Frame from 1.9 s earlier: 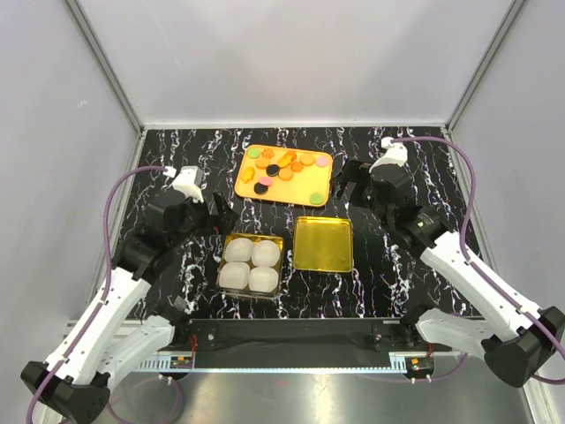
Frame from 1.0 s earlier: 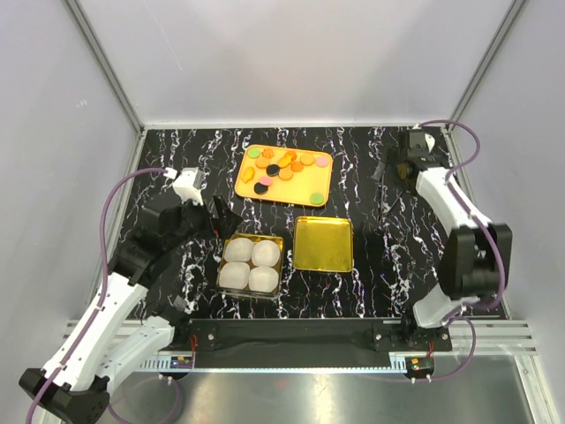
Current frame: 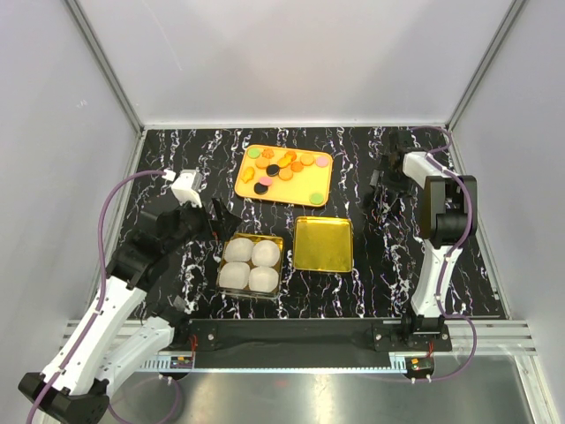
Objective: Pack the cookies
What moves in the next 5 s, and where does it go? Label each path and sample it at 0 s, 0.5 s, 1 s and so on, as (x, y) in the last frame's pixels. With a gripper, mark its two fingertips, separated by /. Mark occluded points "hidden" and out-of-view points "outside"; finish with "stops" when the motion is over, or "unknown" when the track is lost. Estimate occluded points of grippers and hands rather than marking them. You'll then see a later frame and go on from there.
metal tongs: (386, 192) (386, 190) (394, 178) (386, 179) (355, 173) (306, 174) (273, 187) stops
robot's left gripper: (212, 215)/(240, 218) (213, 216)/(241, 219) (213, 217)/(241, 219) (214, 218)/(242, 221) (214, 218)/(242, 221) (205, 216)/(234, 217) (197, 215)/(227, 214) stops
robot's right gripper: (377, 190)/(400, 196) (382, 190)/(394, 194) (387, 180)/(400, 185) (378, 180)/(391, 184) (349, 175)/(362, 177) (301, 173)/(314, 172) (269, 193)/(282, 190) (270, 195)/(280, 192) stops

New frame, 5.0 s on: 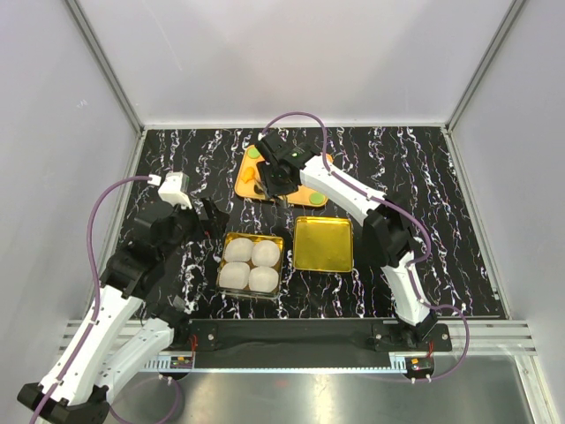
metal tongs: (272, 190) (278, 190) (282, 192) (285, 193) (287, 193) (287, 193) (288, 190) (288, 186) (288, 182) (276, 201) (266, 241)
pink round cookie: hidden (268, 178) (272, 179) (274, 180) (275, 180) (277, 180) (278, 179) (278, 176) (279, 172) (261, 189) (246, 229)
robot's right gripper: (270, 197)/(282, 194) (276, 194)/(283, 192) (279, 197)/(291, 194) (284, 200)/(296, 198) (284, 199)/(296, 197) (285, 197)/(295, 195) (286, 195)/(296, 194) (287, 191)/(297, 189) (289, 189)/(298, 188) (279, 209)/(289, 206) (267, 249)/(278, 244)

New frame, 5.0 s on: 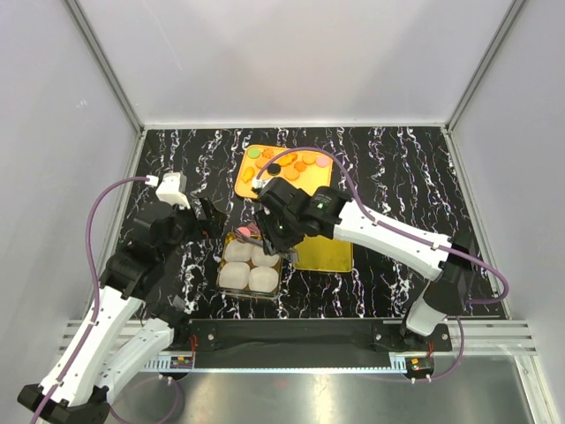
metal tongs: (265, 244) (261, 253) (260, 257) (260, 246) (270, 204) (269, 192) (270, 191) (272, 190) (276, 189) (286, 195) (284, 239)
pink round cookie: (245, 232) (242, 242) (244, 249) stops
black round cookie: hidden (261, 186) (261, 186) hidden (261, 186) (261, 186) hidden hidden (268, 179) (274, 183) (268, 227)
robot's right gripper: (267, 251)/(278, 246) (262, 261)/(273, 255) (260, 263)/(273, 257) (260, 254)/(273, 247) (273, 203)/(286, 199) (269, 201)/(283, 196) (272, 201)/(284, 196) (273, 199)/(283, 196) (276, 192)/(286, 189) (287, 204)/(297, 201) (286, 247)/(295, 242)

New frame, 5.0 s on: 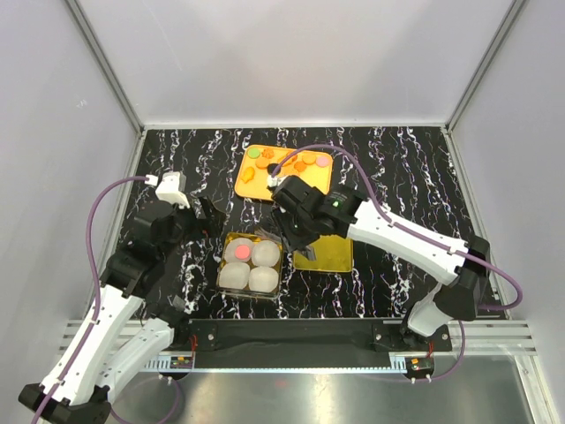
metal tongs: (284, 242) (282, 254) (285, 261) (284, 260) (291, 226) (303, 180) (303, 178) (302, 180) (302, 182) (296, 186) (287, 192)
black round cookie: (267, 230) (264, 241) (267, 250) (267, 255) stops
orange round cookie: (291, 174) (291, 174) (291, 174) (291, 174) hidden (291, 174) (291, 174) (292, 173) (292, 172) (284, 175) (273, 182)
robot's right gripper: (286, 247)/(295, 242) (285, 261)/(295, 256) (287, 268)/(298, 261) (284, 268)/(298, 260) (287, 233)/(299, 228) (305, 184)/(318, 182) (300, 186)/(313, 184) (299, 189)/(312, 187) (301, 188)/(311, 187) stops

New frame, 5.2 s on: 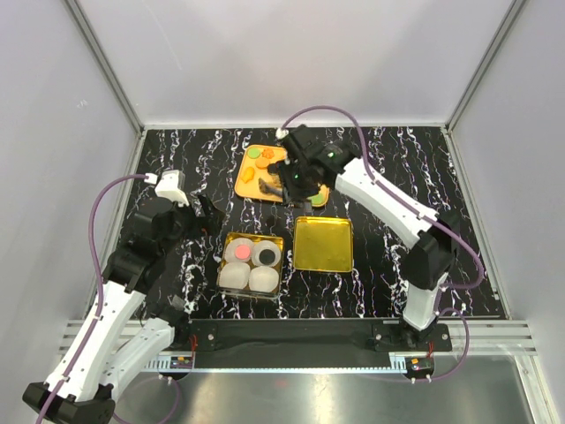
metal tongs: (284, 194) (271, 224) (263, 251) (255, 279) (277, 232) (298, 181) (302, 161) (306, 160) (303, 160) (297, 162) (294, 165)
orange round cookie: (269, 184) (254, 215) (246, 243) (238, 271) stops
robot's right gripper: (286, 201)/(296, 198) (267, 252)/(278, 246) (261, 283)/(273, 275) (257, 286)/(269, 277) (270, 256)/(282, 249) (297, 182)/(311, 179) (300, 163)/(314, 162) (305, 165)/(318, 164) (300, 167)/(313, 166) (293, 169)/(306, 168) (291, 171)/(305, 169)

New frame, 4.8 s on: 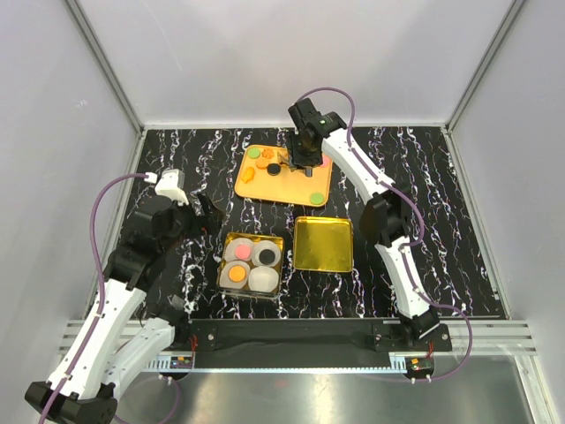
robot's right gripper: (293, 170)/(306, 168) (292, 174)/(304, 173) (294, 177)/(303, 176) (293, 175)/(301, 174) (291, 174)/(302, 173) (290, 169)/(301, 168) (287, 170)/(300, 170) (287, 173)/(298, 173) (290, 178)/(298, 178) (291, 171)/(297, 171) (291, 183)/(301, 182)

